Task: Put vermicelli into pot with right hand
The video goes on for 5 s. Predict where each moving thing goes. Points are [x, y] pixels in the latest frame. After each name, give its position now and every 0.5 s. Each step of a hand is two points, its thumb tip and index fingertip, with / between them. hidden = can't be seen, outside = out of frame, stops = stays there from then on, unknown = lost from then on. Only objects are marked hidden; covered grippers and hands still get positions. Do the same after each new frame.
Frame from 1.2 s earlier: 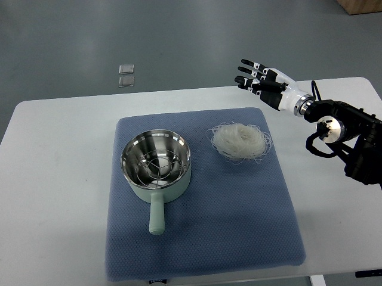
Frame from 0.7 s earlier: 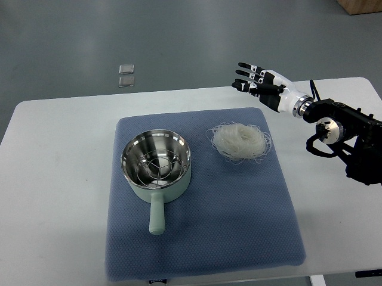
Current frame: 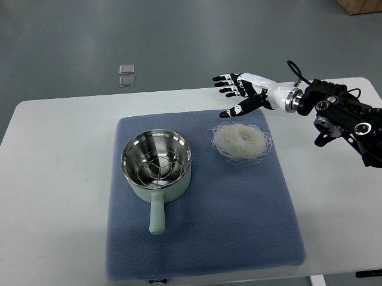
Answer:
white vermicelli bundle: [240, 141] [240, 141] [240, 141] [239, 141] [234, 129] [222, 113] [182, 97] [145, 128] [149, 150] [153, 158] [153, 158]
black and white robot hand: [220, 115]/[213, 79] [228, 128]/[217, 93] [236, 141]/[220, 107] [244, 154]/[224, 121] [239, 135]/[224, 107] [228, 114]/[216, 90] [189, 96]/[170, 69] [151, 125]/[129, 100] [154, 146]/[123, 120] [163, 149]/[126, 120] [181, 121]/[160, 88]

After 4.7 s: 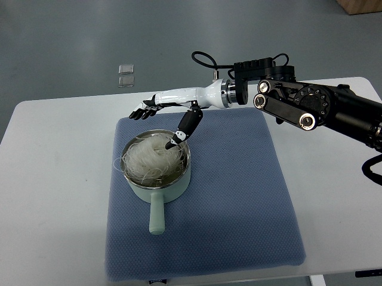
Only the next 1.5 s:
black and white robot hand: [167, 147]/[131, 117] [191, 104]/[179, 69] [231, 87]/[223, 63] [249, 86]/[237, 63]

